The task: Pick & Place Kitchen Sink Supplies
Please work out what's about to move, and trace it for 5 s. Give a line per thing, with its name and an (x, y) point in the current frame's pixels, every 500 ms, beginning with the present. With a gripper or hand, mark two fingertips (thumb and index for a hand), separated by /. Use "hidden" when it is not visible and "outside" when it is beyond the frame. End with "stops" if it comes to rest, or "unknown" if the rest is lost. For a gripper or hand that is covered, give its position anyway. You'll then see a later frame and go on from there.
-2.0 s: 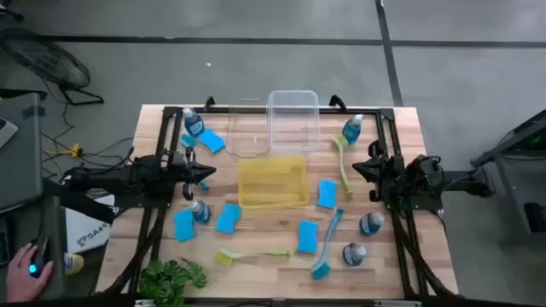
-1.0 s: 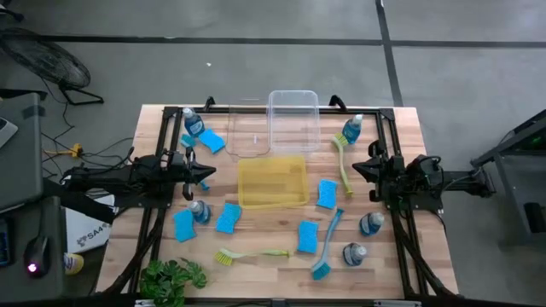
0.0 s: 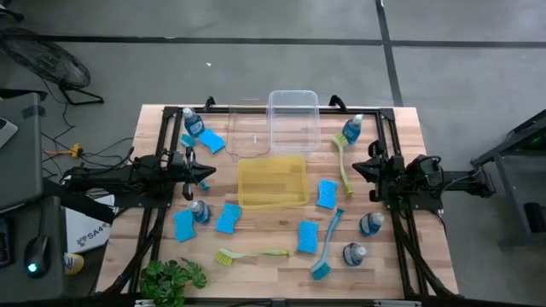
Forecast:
robot's right gripper: (352, 165)/(352, 165) (353, 165)/(353, 165) (353, 162)/(353, 162) (365, 137)/(365, 137) (364, 133)/(364, 133) (360, 141)/(361, 141) (358, 139)/(371, 134) (352, 134)/(366, 125) (345, 129)/(360, 122) (349, 127)/(355, 124) (347, 120)/(354, 118)

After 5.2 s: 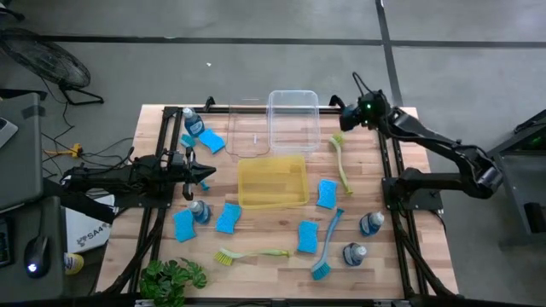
blue dish soap bottle: (351, 115) (330, 96) (302, 97) (292, 110) (291, 113) (290, 114) (289, 115) (287, 116) stops
hand on the left: outside outside (334, 305)/(352, 304) (315, 305)/(328, 305) (304, 305)/(315, 305) (300, 303)/(309, 304) (298, 300)/(306, 302) (298, 299)/(306, 302) (301, 298)/(310, 301) (305, 304)/(315, 304) outside
robot's right gripper: (348, 111)/(355, 109) (330, 94)/(336, 89) (298, 91)/(304, 88) (290, 104)/(297, 102) (288, 110)/(296, 107) (283, 111)/(290, 108) (283, 112)/(290, 109) (280, 113)/(288, 109) (279, 113)/(289, 109) (282, 107)/(291, 102) (298, 114)/(307, 107)

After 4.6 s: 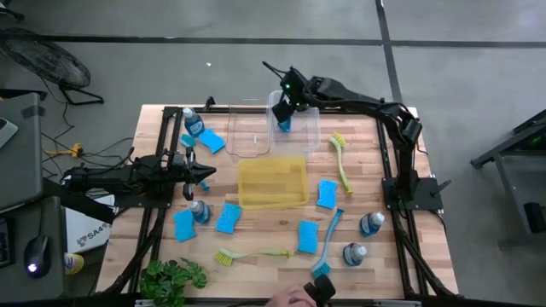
blue dish soap bottle: (371, 223) (371, 223) (371, 223) (371, 223) (371, 223) (371, 223) (371, 223) (370, 223) (369, 223) (361, 211) (347, 189)
robot's right gripper: (284, 108)/(293, 102) (303, 118)/(312, 110) (333, 151)/(343, 144) (356, 188)/(365, 182) (365, 202)/(376, 198) (369, 214)/(382, 213) (369, 218)/(383, 218) (368, 222)/(381, 222) (370, 222)/(379, 222) (363, 219)/(371, 218) (356, 195)/(364, 193)

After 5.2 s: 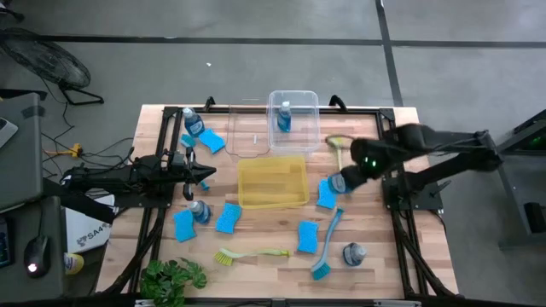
blue dish soap bottle: (342, 181) (321, 138) (304, 112) (302, 110) (304, 111) (299, 112) (300, 112) (301, 116) (300, 121) stops
hand on the left: outside outside outside (292, 304)/(313, 300) (298, 288)/(309, 283) (290, 277)/(301, 274) (291, 275)/(301, 273) (291, 275)/(301, 273) (292, 275)/(302, 273) outside outside
robot's right gripper: (351, 180)/(358, 177) (332, 138)/(336, 132) (312, 113)/(316, 106) (306, 114)/(311, 109) (307, 113)/(313, 109) (303, 114)/(309, 110) (303, 115)/(310, 110) (304, 116)/(311, 111) (304, 115)/(313, 108) (305, 108)/(315, 102) (311, 116)/(321, 110)

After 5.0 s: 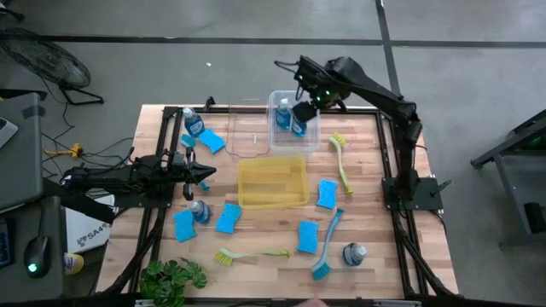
robot's right gripper: (311, 116)/(321, 110) (333, 143)/(344, 138) (357, 176)/(368, 171) (361, 216)/(371, 210) (358, 242)/(369, 237) (350, 244)/(362, 241) (348, 243)/(360, 240) (342, 236)/(354, 232) (357, 238)/(371, 234) (359, 251)/(373, 249) (355, 256)/(370, 254)

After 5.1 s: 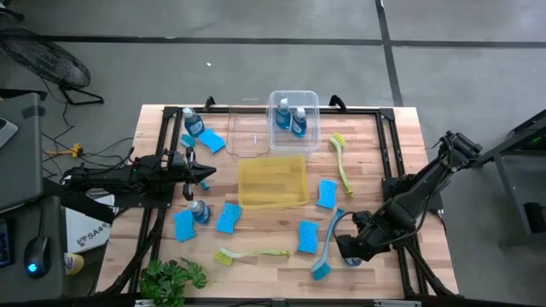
blue dish soap bottle: (354, 254) (354, 254) (354, 254) (354, 253) (352, 244) (345, 217) (333, 185) (315, 155) (298, 125) (289, 117) (286, 122)
hand on the left: outside outside outside outside outside outside outside outside (309, 305)/(328, 304) (296, 305)/(317, 301) (275, 303)/(298, 295)
robot's right gripper: (354, 257)/(368, 254) (351, 256)/(365, 253) (353, 256)/(363, 253) (354, 255)/(363, 253) (353, 246)/(362, 243) (350, 221)/(358, 218) (342, 183)/(348, 179) (320, 140)/(326, 136) (300, 113)/(307, 110) (292, 121)/(299, 117) (290, 126)/(297, 122)

